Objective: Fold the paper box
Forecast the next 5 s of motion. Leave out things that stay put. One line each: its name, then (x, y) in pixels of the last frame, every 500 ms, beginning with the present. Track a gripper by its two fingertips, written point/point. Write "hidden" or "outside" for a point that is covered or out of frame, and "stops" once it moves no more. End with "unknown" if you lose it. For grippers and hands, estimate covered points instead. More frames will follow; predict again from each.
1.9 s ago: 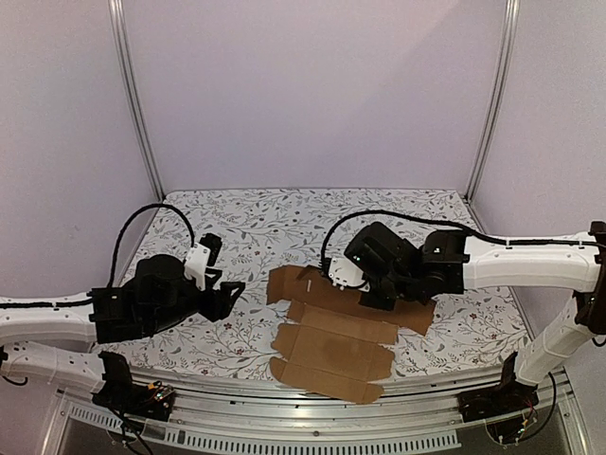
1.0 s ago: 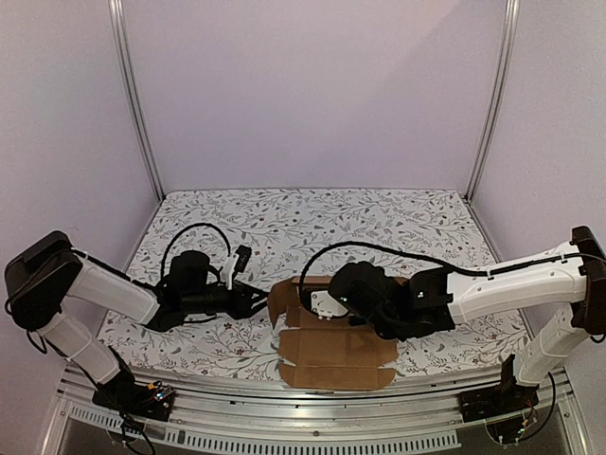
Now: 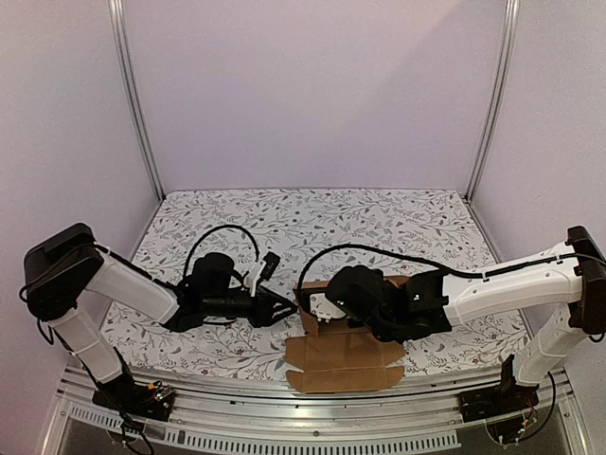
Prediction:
brown cardboard box: (347, 330) (343, 329) (340, 331) (337, 336) (334, 342) (333, 346) (333, 350) (333, 355) (333, 357) (332, 359) (329, 371)
robot's left gripper: (291, 304)/(297, 309) (296, 310)/(303, 317) (295, 308)/(306, 316) (286, 299)/(299, 308) (287, 304)/(300, 314) (281, 304)/(295, 315) (282, 304)/(296, 315) (284, 305)/(299, 318) (280, 305)/(296, 320) (276, 307)/(292, 322) (273, 311)/(289, 326)
robot's right gripper: (348, 283)/(348, 283) (348, 284)/(348, 284) (348, 293)/(348, 293) (350, 299)/(350, 299) (348, 305)/(348, 305) (350, 308)/(350, 308) (350, 312)/(350, 312) (350, 313)/(350, 313) (348, 315)/(348, 315) (346, 314)/(346, 314) (345, 322)/(345, 322)

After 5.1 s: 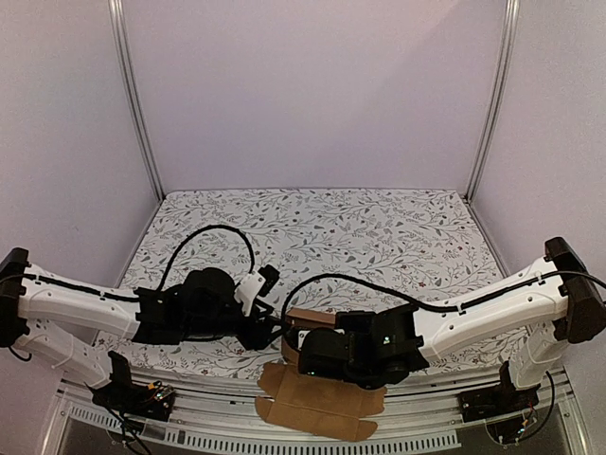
brown cardboard box: (329, 373) (329, 374) (328, 374) (328, 374) (329, 374) (330, 376) (331, 375) (332, 376) (328, 378) (315, 382) (322, 373)
robot's left gripper: (273, 311)/(289, 326) (276, 318)/(291, 334) (271, 328)/(285, 343) (275, 335)/(287, 348) (275, 344)/(287, 358) (280, 352)/(289, 363) (281, 348)/(288, 355) (284, 339)/(293, 347) (285, 338)/(290, 343) (293, 328)/(293, 328) (308, 313)/(309, 313)
robot's right gripper: (344, 323)/(344, 323) (345, 325)/(345, 325) (345, 325)/(345, 325) (344, 326)/(344, 326) (341, 330)/(341, 330) (343, 336)/(343, 336) (343, 338)/(343, 338) (343, 341)/(343, 341) (340, 345)/(340, 345) (330, 360)/(335, 342) (325, 340)/(347, 302)

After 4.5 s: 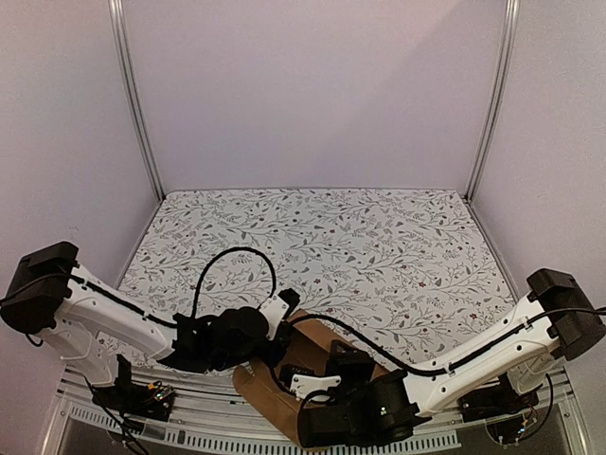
brown cardboard box: (314, 382) (322, 372) (330, 364) (335, 366) (337, 368) (338, 369) (340, 368) (344, 369) (345, 367) (335, 349) (317, 337)
robot's left gripper: (293, 328)/(293, 328) (308, 313)/(309, 313) (323, 313)/(323, 313) (332, 314)/(332, 315) (331, 318)/(332, 318) (330, 317)/(334, 322) (334, 319)/(334, 319) (335, 319)/(335, 319) (333, 320)/(333, 320) (308, 303)/(309, 303) (276, 304)/(276, 304)
robot's right gripper: (330, 360)/(335, 342) (325, 340)/(347, 302) (351, 291)/(357, 284) (338, 288)/(338, 288) (330, 299)/(330, 299) (327, 304)/(327, 304) (327, 304)/(327, 304) (329, 305)/(329, 305) (342, 302)/(343, 302) (379, 293)/(389, 288) (390, 299)/(390, 299)

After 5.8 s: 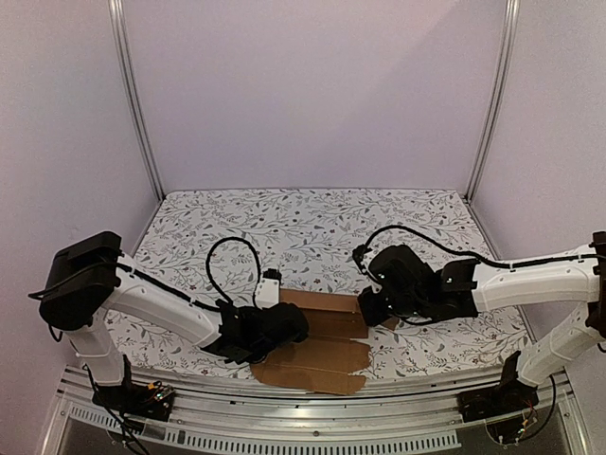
brown cardboard box: (317, 339) (316, 339) (318, 335) (328, 322) (328, 321) (323, 317) (324, 311) (328, 300) (330, 297) (331, 297) (330, 307)
robot's left gripper: (275, 308)/(275, 308) (274, 308)/(275, 308) (276, 306)/(276, 306) (292, 295)/(293, 295) (285, 300)/(285, 300) (279, 302)/(279, 302) (288, 306)/(289, 305) (297, 304)/(297, 304) (300, 306)/(300, 305) (306, 302)/(306, 301) (295, 289)/(295, 289)
robot's right gripper: (360, 300)/(360, 300) (360, 308)/(360, 308) (349, 304)/(349, 304) (342, 280)/(342, 280) (352, 285)/(352, 285) (389, 288)/(389, 288) (393, 295)/(393, 295) (378, 283)/(378, 283) (368, 277)/(368, 277) (360, 278)/(360, 278) (362, 289)/(362, 289)

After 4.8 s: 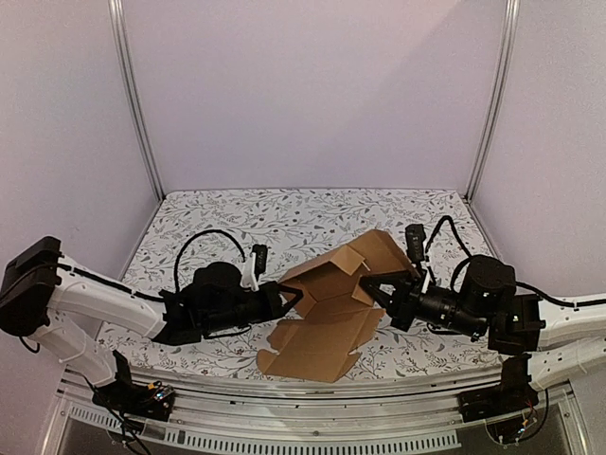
brown cardboard box: (331, 305) (328, 309) (321, 310) (310, 313) (297, 318) (292, 323) (289, 325) (289, 322) (290, 319) (290, 313) (288, 310)
robot's left gripper: (301, 294)/(301, 294) (291, 288)/(292, 288) (286, 278)/(286, 278) (274, 274)/(274, 274) (265, 273)/(266, 273) (267, 274)/(267, 274) (268, 278)/(268, 278) (264, 279)/(265, 279) (260, 283)/(261, 283) stops
robot's right gripper: (360, 282)/(360, 282) (364, 293)/(364, 293) (380, 299)/(380, 299) (417, 301)/(417, 301) (412, 298)/(412, 297) (370, 318)/(370, 317) (348, 321)/(349, 318) (334, 320)/(343, 307) (328, 305)/(345, 289) (321, 292)/(340, 280) (324, 279)/(338, 272)

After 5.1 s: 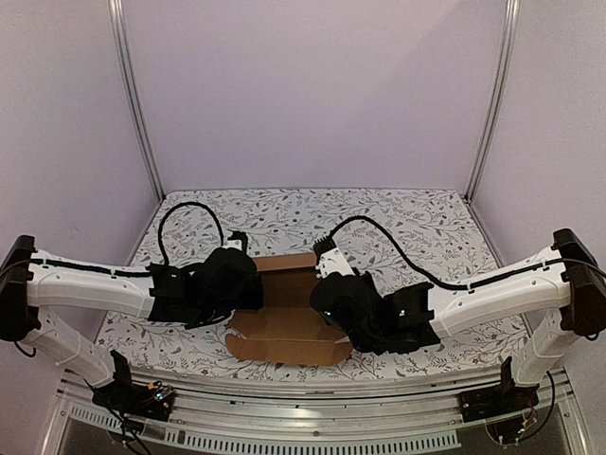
brown cardboard box: (288, 310) (285, 306) (285, 306) (285, 306) (296, 313) (305, 327) (300, 335) (297, 338) stops
robot's left gripper: (258, 283)/(258, 283) (255, 283)/(256, 283) (251, 287)/(260, 286) (244, 292)/(262, 290) (211, 293)/(236, 292) (219, 271)/(244, 276) (277, 260)/(290, 263) (300, 266)/(300, 266) (300, 279)/(300, 279) (306, 282)/(306, 282) (307, 283)/(307, 283)
robot's right gripper: (325, 278)/(337, 272) (329, 267)/(331, 267) (324, 265)/(325, 264) (320, 261)/(321, 261) (323, 267)/(324, 267) (324, 282)/(325, 281) (302, 291)/(303, 291) (301, 286)/(301, 285) (304, 290)/(304, 290) (304, 297)/(309, 293) (307, 300)/(313, 295)

